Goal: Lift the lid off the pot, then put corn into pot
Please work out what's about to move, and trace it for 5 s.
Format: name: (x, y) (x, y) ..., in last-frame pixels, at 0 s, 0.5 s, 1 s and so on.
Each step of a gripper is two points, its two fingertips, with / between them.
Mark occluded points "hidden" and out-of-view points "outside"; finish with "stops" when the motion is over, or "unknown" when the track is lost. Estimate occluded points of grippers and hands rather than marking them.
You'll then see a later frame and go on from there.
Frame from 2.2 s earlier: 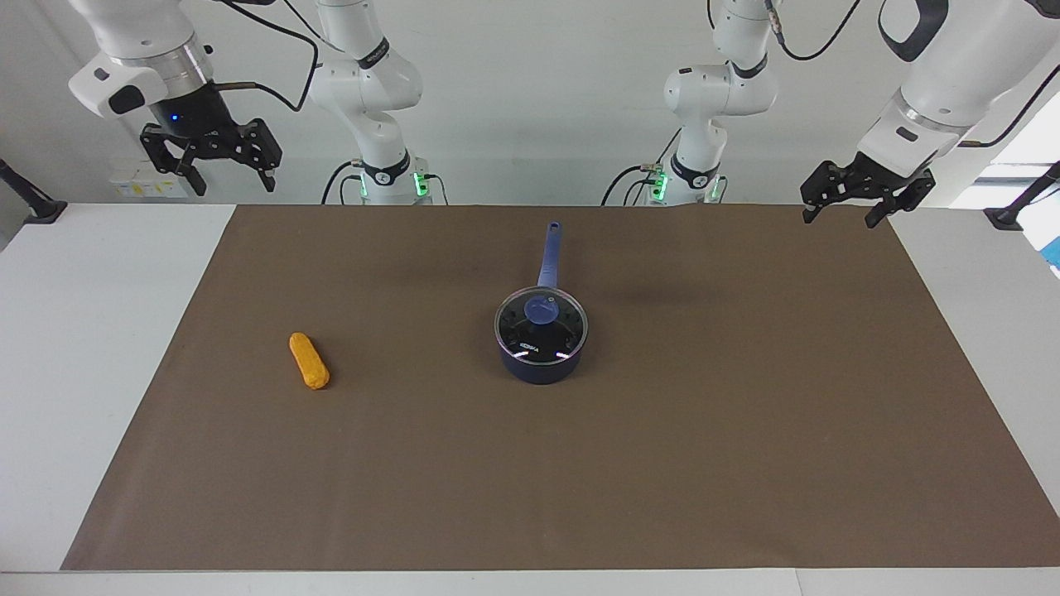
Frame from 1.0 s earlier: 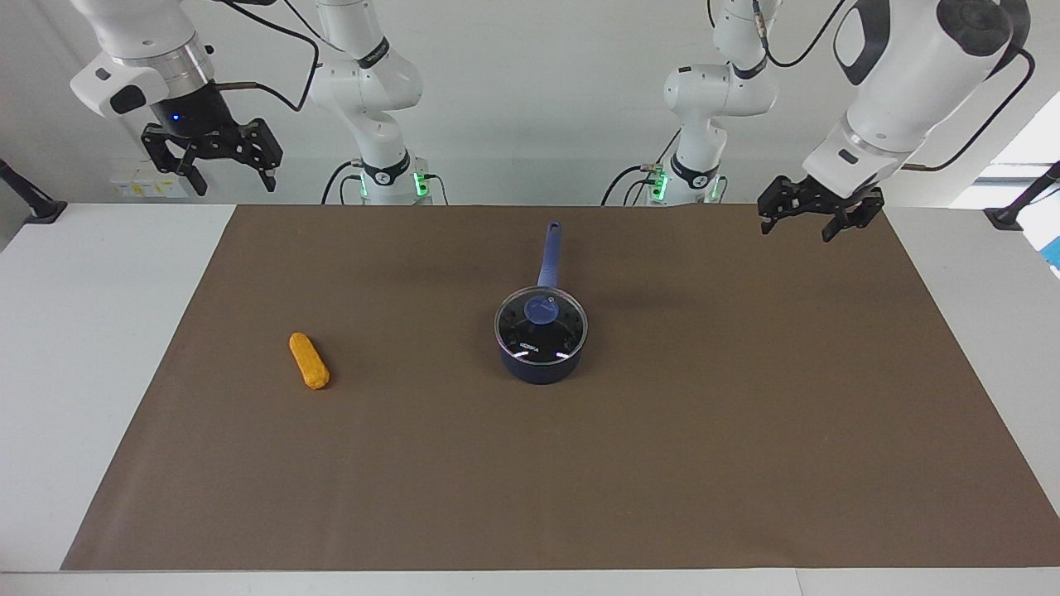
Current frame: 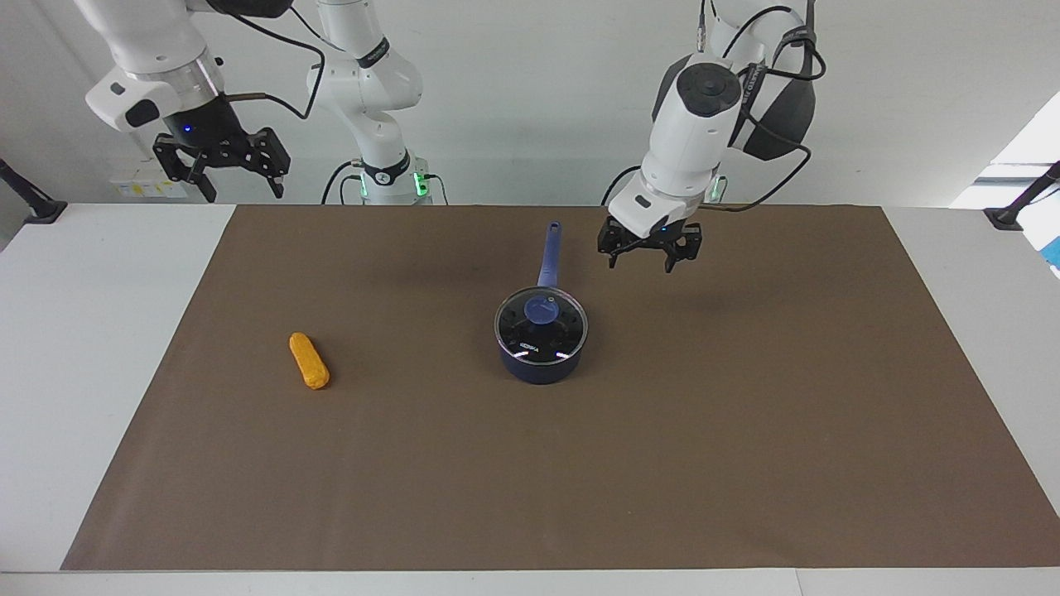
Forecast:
glass lid with blue knob: (540, 324) (540, 324) (540, 324) (540, 324) (542, 324) (545, 324) (559, 319) (612, 321) (694, 312) (754, 296) (779, 286)
yellow corn cob: (308, 361) (308, 361) (308, 361) (308, 361) (310, 362) (313, 362) (312, 361) (326, 334) (394, 316) (467, 315) (517, 329)
robot's left gripper: (614, 265)/(665, 269) (548, 287)/(596, 288) (522, 301)/(569, 300) (514, 315)/(560, 313) (520, 319)/(562, 316) (526, 320)/(558, 318) (539, 311)/(569, 308) (586, 317)/(618, 314) (680, 308)/(712, 308) (745, 285)/(776, 287) (775, 279)/(803, 283)
robot's right gripper: (214, 199)/(277, 195) (248, 310)/(304, 298) (266, 374)/(312, 350) (285, 376)/(327, 350) (306, 370)/(324, 358) (308, 370)/(325, 359) (306, 370)/(324, 359) (313, 337)/(334, 329) (378, 316)/(400, 312) (455, 314)/(476, 312) (518, 331)/(539, 330)

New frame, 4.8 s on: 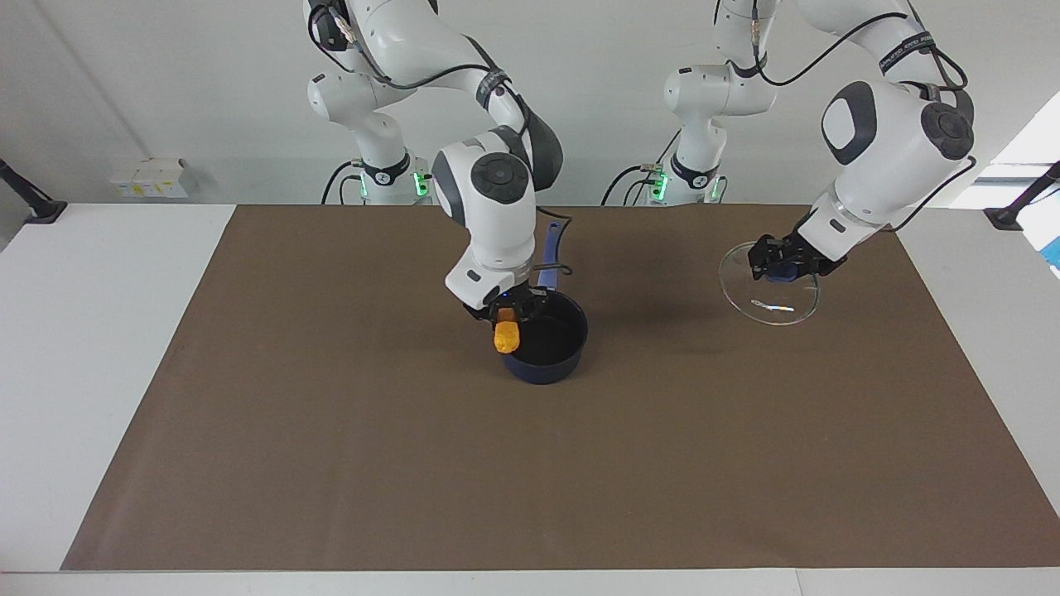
glass lid with blue knob: (770, 281) (792, 293) (791, 306) (788, 317) stops
yellow corn cob: (505, 328) (533, 331) (541, 338) stops
robot's left gripper: (757, 277)/(786, 280) (780, 291)/(807, 293) (782, 303)/(807, 305) (780, 315)/(804, 316) (789, 315)/(829, 317) (786, 314)/(832, 316) (765, 304)/(814, 306) (791, 265)/(846, 268) (802, 238)/(858, 241) (802, 225)/(859, 230) (810, 207)/(868, 211)
robot's right gripper: (495, 327)/(516, 327) (522, 331)/(542, 331) (530, 339)/(549, 338) (534, 344)/(553, 342) (516, 337)/(561, 334) (459, 301)/(511, 301) (354, 259)/(410, 258) (265, 217)/(324, 213) (233, 184)/(294, 180) (211, 181)/(274, 177) (193, 179)/(256, 176)

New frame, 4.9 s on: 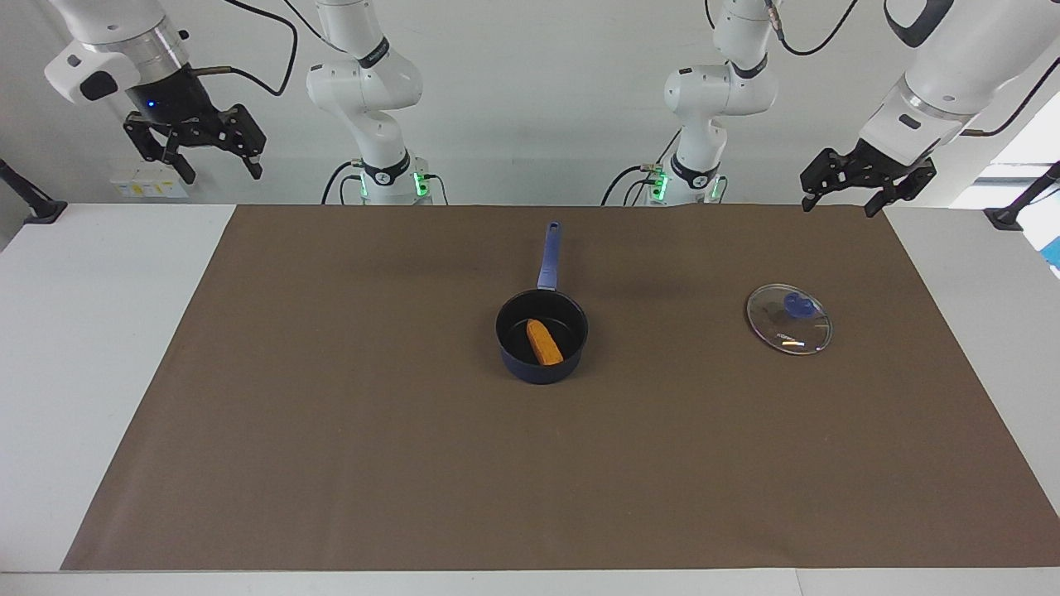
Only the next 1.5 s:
robot's right gripper: (192, 179)/(255, 175) (215, 183)/(280, 178) stops

